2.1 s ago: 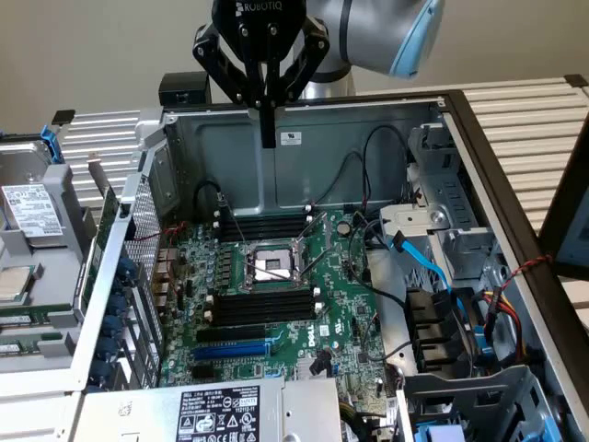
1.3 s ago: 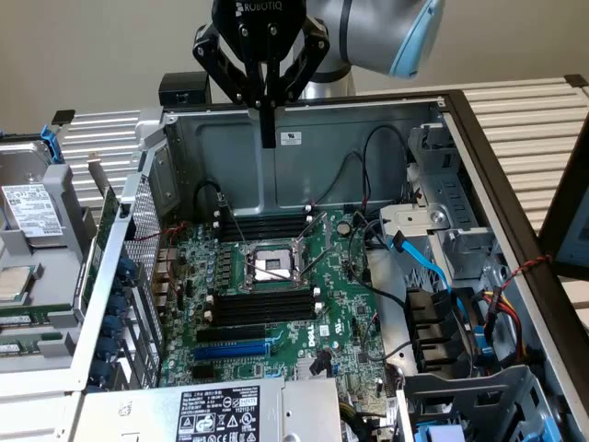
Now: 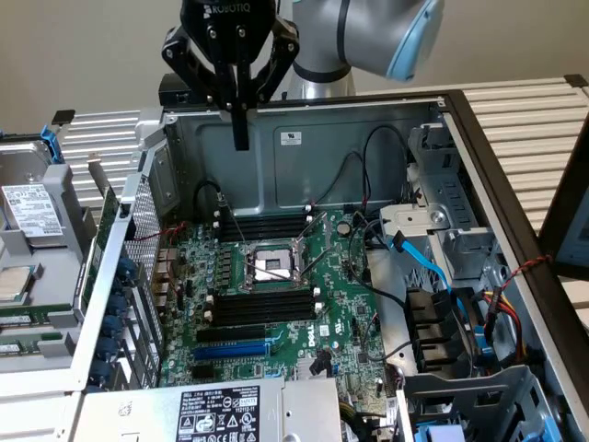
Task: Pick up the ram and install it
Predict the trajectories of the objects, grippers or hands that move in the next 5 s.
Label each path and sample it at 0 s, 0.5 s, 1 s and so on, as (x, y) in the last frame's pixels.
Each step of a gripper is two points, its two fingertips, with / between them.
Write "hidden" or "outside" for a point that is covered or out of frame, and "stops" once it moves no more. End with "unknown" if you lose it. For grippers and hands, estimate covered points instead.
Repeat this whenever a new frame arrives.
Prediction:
black Robotiq gripper: (238, 150)/(246, 150) (217, 152)/(224, 152) (195, 153)/(203, 153) (173, 155)/(181, 155) (151, 156)/(159, 156) (129, 157)/(136, 157) (107, 159)/(114, 159) (85, 161)/(92, 161) (62, 163)/(70, 163) (40, 166)/(48, 166) (18, 168)/(26, 168)

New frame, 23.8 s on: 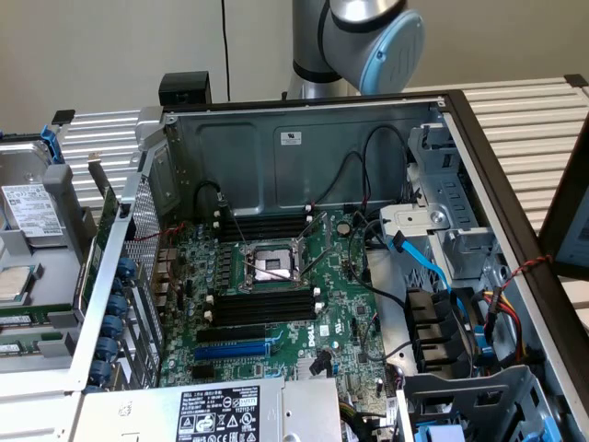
black Robotiq gripper: outside outside outside outside (0, 312)/(3, 292) (0, 320)/(5, 300) (0, 328)/(7, 308) (0, 336)/(8, 316) (0, 343)/(11, 323) (0, 350)/(13, 329) (0, 356)/(14, 337)

